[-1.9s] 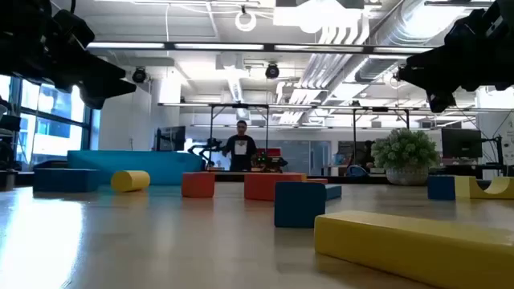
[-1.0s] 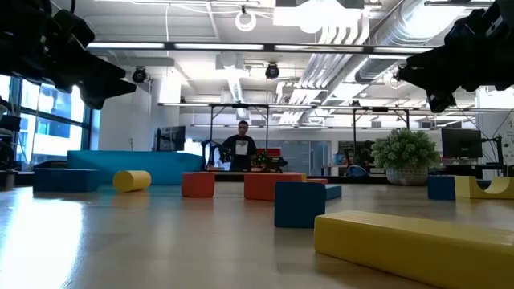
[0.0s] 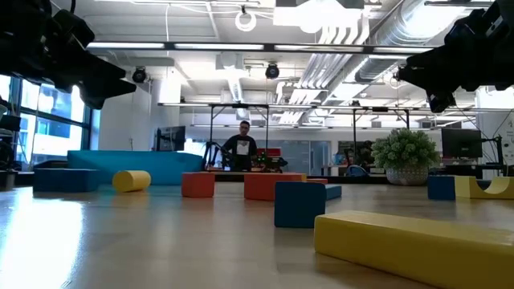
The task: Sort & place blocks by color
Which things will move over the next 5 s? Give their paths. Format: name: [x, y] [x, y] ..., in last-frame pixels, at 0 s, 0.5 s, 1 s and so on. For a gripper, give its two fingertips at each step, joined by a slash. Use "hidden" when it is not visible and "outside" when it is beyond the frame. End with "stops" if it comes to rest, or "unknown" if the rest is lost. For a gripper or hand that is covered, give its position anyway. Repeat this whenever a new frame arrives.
robot's right gripper: [405, 64]/[398, 75] [405, 64]/[398, 75] [405, 64]/[398, 75] [405, 64]/[398, 75] [405, 64]/[398, 75] [408, 24]/[400, 37] outside/[412, 5] [406, 32]/[409, 49] [406, 79]/[412, 93] [420, 129]/[429, 136] [441, 165]/[448, 166]

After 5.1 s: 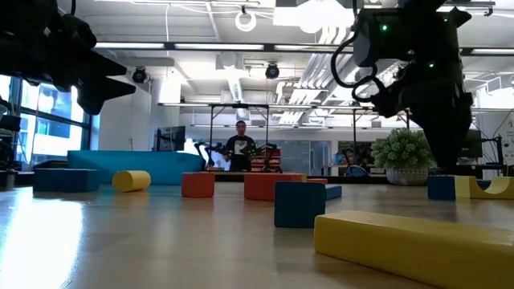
blue cube block: [441, 188] [441, 188] [440, 187] [430, 161] [448, 94] [508, 36] hidden hidden hidden hidden hidden
robot's left gripper: [134, 88]/[127, 73] [138, 66]/[131, 46] [139, 53]/[132, 29] [140, 54]/[133, 31] [139, 26]/[131, 2] [149, 46]/[146, 28] [154, 69]/[154, 53] [155, 71]/[156, 55] [155, 71]/[155, 55] [141, 86]/[140, 72] [138, 91]/[148, 78]
robot's right gripper: [442, 170]/[449, 170] [437, 183]/[442, 182] [440, 190]/[442, 188] [434, 170]/[437, 171] [413, 85]/[417, 89] outside outside outside outside outside outside

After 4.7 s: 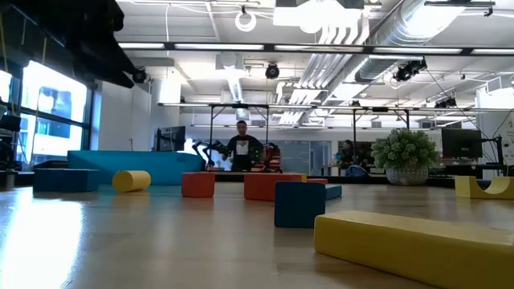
yellow cylinder block: [131, 181] [131, 181] [131, 181] [131, 181] [131, 181] [132, 178] [134, 176] [153, 139] [159, 116] [148, 130] [139, 150]
robot's left gripper: [133, 86]/[136, 75] [136, 101]/[149, 90] [130, 125]/[147, 117] [124, 143]/[143, 138] [130, 167]/[150, 164] [118, 189]/[137, 191] [132, 187]/[139, 187] [161, 146]/[166, 143] [166, 116]/[170, 114] [149, 133]/[152, 134] [140, 155]/[144, 156]
robot's right gripper: outside outside [405, 41]/[416, 44] [356, 58]/[362, 56] [345, 68]/[352, 64] [344, 70]/[350, 65] [340, 70]/[347, 67] [325, 66]/[334, 72] [287, 49]/[300, 62] [273, 57]/[287, 69] [270, 85]/[285, 95]

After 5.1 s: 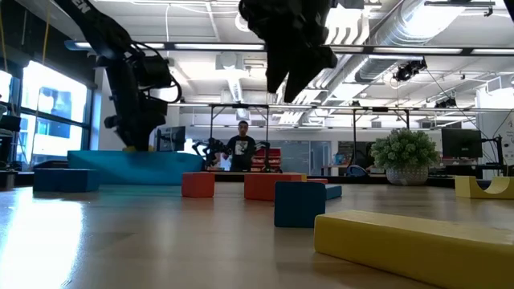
red rectangular block: [273, 187] [273, 187] [273, 187] [272, 187] [266, 178] [243, 146] [212, 104] [197, 86] [198, 86] [202, 91] [204, 90]
robot's left gripper: [139, 156]/[144, 157] [137, 157]/[144, 159] [138, 139]/[146, 139] [144, 112]/[151, 104] [147, 101]/[154, 88] [147, 95]/[158, 79] [168, 75]/[177, 57] [172, 75]/[182, 57] [182, 89]/[194, 72] [192, 101]/[204, 84] [199, 94]/[205, 85]
robot's right gripper: [271, 93]/[286, 102] [272, 123]/[291, 131] [272, 159]/[290, 161] [272, 199]/[289, 195] [276, 202]/[285, 201] [232, 131]/[239, 132] [220, 111]/[224, 110] [201, 96]/[206, 95] [203, 99]/[208, 98] [207, 103]/[212, 101] [210, 104]/[215, 103]

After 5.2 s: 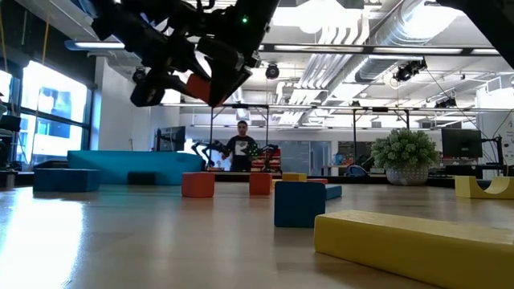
red rectangular block: [206, 90] [174, 92] [76, 67] hidden hidden hidden hidden hidden hidden hidden hidden
robot's left gripper: [200, 94]/[205, 85] [167, 95]/[173, 86] [71, 71]/[76, 59] outside outside outside outside outside [71, 29]/outside [104, 37]/[106, 13] [105, 37]/[105, 12]
robot's right gripper: [211, 105]/[216, 103] [214, 107]/[222, 104] [220, 110]/[227, 106] [221, 112]/[228, 109] [221, 113]/[228, 111] [223, 113]/[230, 111] [243, 120]/[247, 119] [288, 124]/[287, 124] [315, 128]/[303, 138] [336, 168]/[316, 171] [336, 197]/[311, 194]

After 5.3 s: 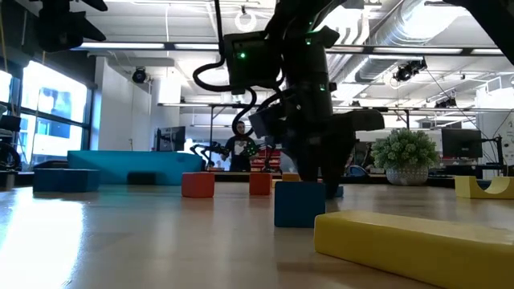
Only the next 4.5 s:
flat blue block: [320, 193] [329, 161] [337, 128] [429, 72] [483, 38] hidden hidden hidden hidden hidden
robot's left gripper: [105, 37]/[105, 13] [108, 38]/[108, 15] [115, 43]/[116, 22] [132, 49]/[136, 32] [137, 54]/[142, 39] [138, 57]/[145, 42] [139, 57]/[145, 43] [139, 58]/[146, 45] [140, 58]/[145, 46] [165, 38]/[166, 26]
robot's right gripper: [332, 199]/[315, 197] [333, 195]/[328, 195] [335, 131]/[332, 133] [422, 62]/[421, 65] [507, 33]/outside outside outside outside outside outside

